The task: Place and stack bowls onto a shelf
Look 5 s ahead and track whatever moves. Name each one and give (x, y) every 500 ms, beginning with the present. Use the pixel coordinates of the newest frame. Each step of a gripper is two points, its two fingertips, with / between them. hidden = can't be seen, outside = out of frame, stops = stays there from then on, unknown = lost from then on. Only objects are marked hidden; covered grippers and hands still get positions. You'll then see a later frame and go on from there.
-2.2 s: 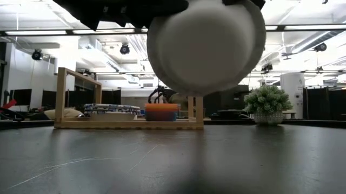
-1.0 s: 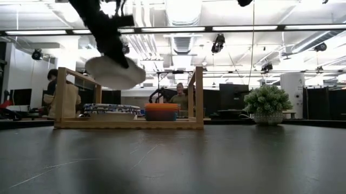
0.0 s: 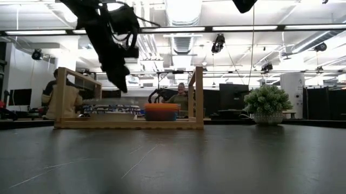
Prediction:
left gripper: (126, 93)/(124, 89) (115, 71)/(113, 69) (105, 48)/(103, 48) (97, 36)/(95, 37) (93, 39)/(91, 40) (89, 42)/(88, 43) (82, 40)/(81, 42) (71, 32)/(68, 34) (70, 46)/(68, 47) (72, 49)/(69, 50) (72, 49)/(70, 50)
right gripper: outside outside outside (256, 17)/(248, 29) (267, 19)/(258, 31) (277, 20)/(268, 33) (282, 26)/(272, 37) (278, 36)/(270, 45) (277, 39)/(269, 46) (276, 41)/(269, 47) (275, 44)/(269, 49)

